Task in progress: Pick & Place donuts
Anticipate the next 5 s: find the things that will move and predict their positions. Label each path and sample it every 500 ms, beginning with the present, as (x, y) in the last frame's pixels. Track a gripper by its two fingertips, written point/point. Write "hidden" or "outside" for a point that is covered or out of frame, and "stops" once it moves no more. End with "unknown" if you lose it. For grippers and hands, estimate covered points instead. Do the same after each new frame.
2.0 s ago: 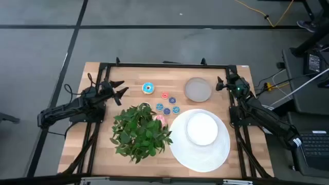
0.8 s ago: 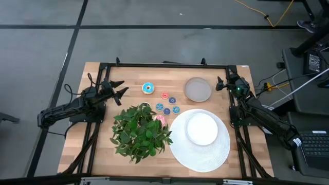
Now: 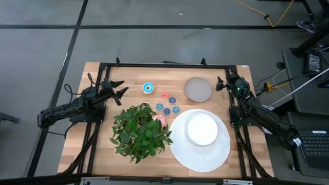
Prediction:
blue frosted donut: (148, 88) (148, 88) (148, 88) (148, 88) (148, 88) (148, 88) (148, 88) (148, 88) (147, 88) (146, 85) (145, 81)
robot's left gripper: (125, 82)/(128, 87) (124, 80)/(127, 84) (120, 78)/(125, 81) (129, 74)/(135, 77) (137, 78)/(142, 82) (143, 81)/(147, 85) (145, 82)/(149, 86) (146, 84)/(149, 87) (147, 86)/(147, 86) (145, 82)/(145, 82) (142, 78)/(142, 78)

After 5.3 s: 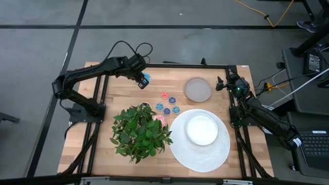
blue frosted donut: (144, 79) (155, 82) (168, 87) (177, 91) (183, 99) (188, 109) (191, 115) (192, 118) (193, 122) (195, 125) (195, 128)
robot's left gripper: (143, 76)/(143, 76) (154, 80)/(154, 80) (168, 84)/(168, 84) (175, 89)/(175, 89) (181, 97)/(181, 97) (189, 105)/(189, 105) (193, 112)/(193, 112) (194, 112)/(194, 112) (198, 112)/(198, 112) (200, 121)/(200, 121) (198, 125)/(198, 125)

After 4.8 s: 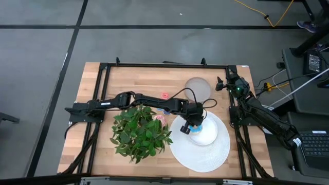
robot's left gripper: (198, 124)/(198, 124) (198, 125)/(198, 125) (197, 123)/(196, 125) (197, 121)/(195, 126) (198, 116)/(196, 122) (194, 112)/(193, 118) (191, 98)/(193, 105) (189, 99)/(192, 105) (182, 88)/(185, 95) (172, 76)/(176, 83) (160, 78)/(162, 85)

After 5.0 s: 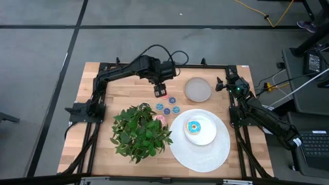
robot's left gripper: (160, 78)/(162, 85) (148, 87)/(151, 94) (135, 91)/(140, 96) (133, 97)/(138, 100) (137, 101)/(142, 103) (139, 106)/(144, 108) (140, 107)/(143, 108) (140, 108)/(142, 109) (140, 108)/(142, 109) (142, 108)/(143, 109) (146, 107)/(147, 107)

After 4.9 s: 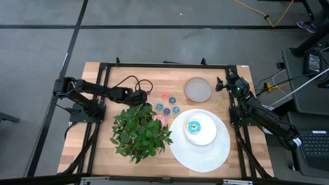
chocolate frosted donut: (147, 107) (150, 98) (155, 90) (160, 83) (166, 76) (170, 71) (170, 70) (169, 73) (170, 75) (170, 76) (170, 78)
robot's left gripper: (145, 106)/(146, 107) (149, 101)/(149, 101) (152, 84)/(152, 84) (153, 75)/(153, 75) (161, 71)/(161, 71) (167, 68)/(167, 68) (166, 68)/(166, 68) (166, 71)/(166, 71) (167, 73)/(167, 73) (166, 75)/(166, 76) (167, 76)/(167, 76)
robot's right gripper: (218, 77)/(227, 75) (218, 77)/(227, 75) (211, 81)/(217, 79) (220, 69)/(228, 67) (227, 61)/(236, 63) (216, 58)/(224, 61) (200, 62)/(209, 64) (181, 69)/(190, 71) (171, 75)/(181, 76) (171, 77)/(180, 78) (172, 78)/(178, 78)

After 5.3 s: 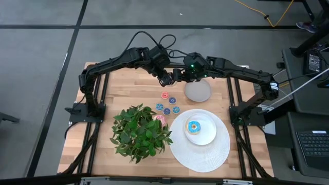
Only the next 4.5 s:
chocolate frosted donut: (170, 79) (170, 79) (170, 79) (171, 80) (173, 85) (180, 96) (190, 102) (198, 109) (204, 117) (206, 125)
robot's left gripper: (167, 76)/(168, 76) (167, 76)/(168, 76) (167, 75)/(168, 76) (166, 73)/(169, 77) (163, 68)/(167, 72) stops
robot's right gripper: (172, 78)/(178, 79) (174, 79)/(177, 79) (175, 79)/(175, 79) (176, 79)/(176, 79) (178, 82)/(178, 82) (183, 94)/(183, 94) (194, 99)/(194, 99) (200, 103)/(200, 103) (207, 113)/(207, 113) (208, 120)/(208, 120)

